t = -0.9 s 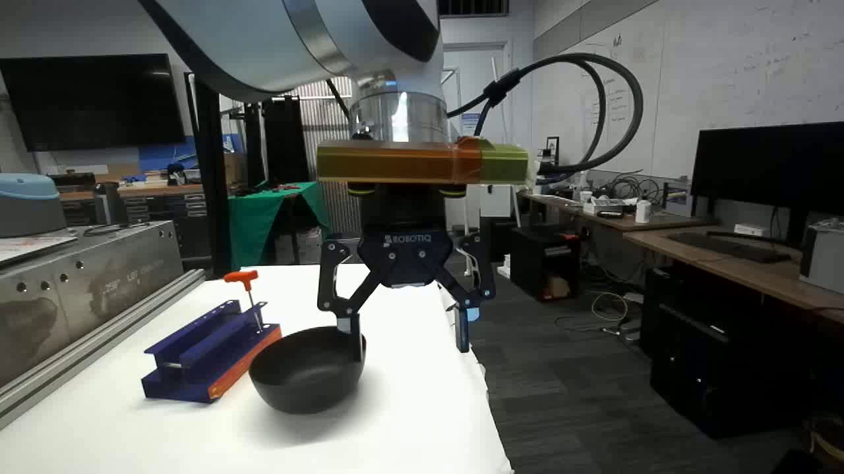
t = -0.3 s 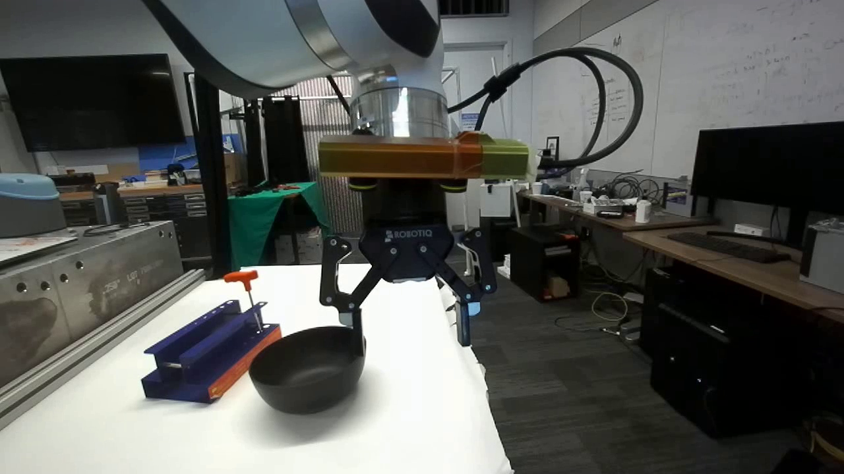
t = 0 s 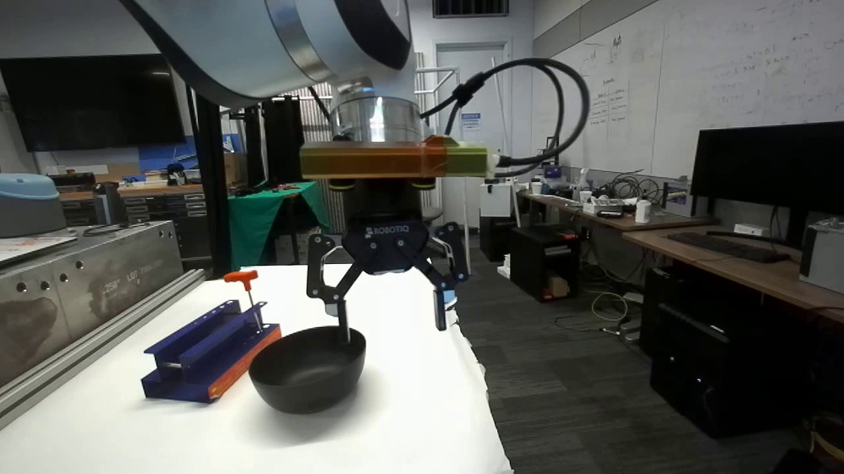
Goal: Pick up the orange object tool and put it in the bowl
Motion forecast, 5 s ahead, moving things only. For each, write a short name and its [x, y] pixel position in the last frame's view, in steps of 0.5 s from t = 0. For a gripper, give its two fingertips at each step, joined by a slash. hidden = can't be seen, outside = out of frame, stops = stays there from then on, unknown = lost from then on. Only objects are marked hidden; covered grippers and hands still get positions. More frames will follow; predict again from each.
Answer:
orange T-handle hex key: [248, 296] [248, 296] [248, 296] [248, 296] [251, 296] [256, 294] [260, 294] [265, 266] [273, 248] [303, 295] [316, 330]
blue and orange tool rack: [212, 350] [212, 350] [212, 350] [212, 350] [212, 350] [214, 350] [218, 349] [230, 348] [241, 346] stops
gripper: [440, 334]/[351, 346] [346, 286]/[284, 303] [293, 272]/[240, 284] [278, 273]/[230, 288] [269, 282]/[244, 291] [275, 277]/[250, 287] [274, 278]/[255, 286] [271, 268]/[260, 273] [274, 220]/[262, 224] [305, 260]/[292, 266] [321, 313]/[308, 319]

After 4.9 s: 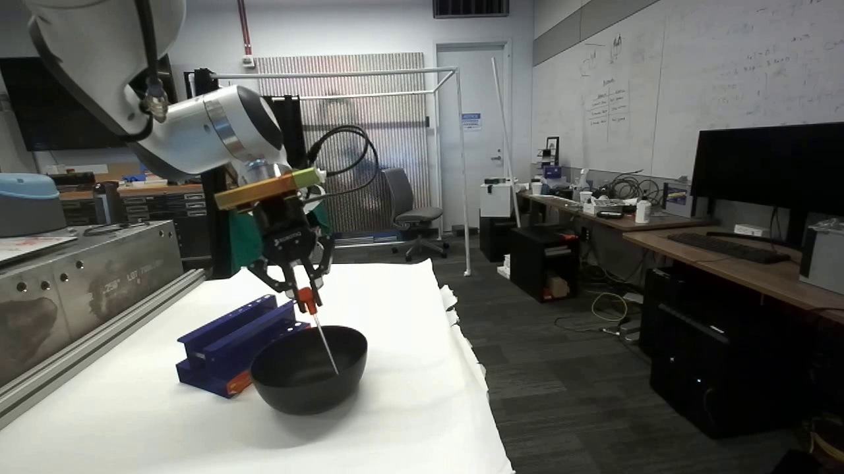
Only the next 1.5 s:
orange T-handle hex key: [316, 327] [315, 340] [305, 342] [303, 342]
gripper: [320, 305]/[306, 311] [321, 320]/[307, 326] [337, 314]/[289, 329] [348, 300]/[292, 311]

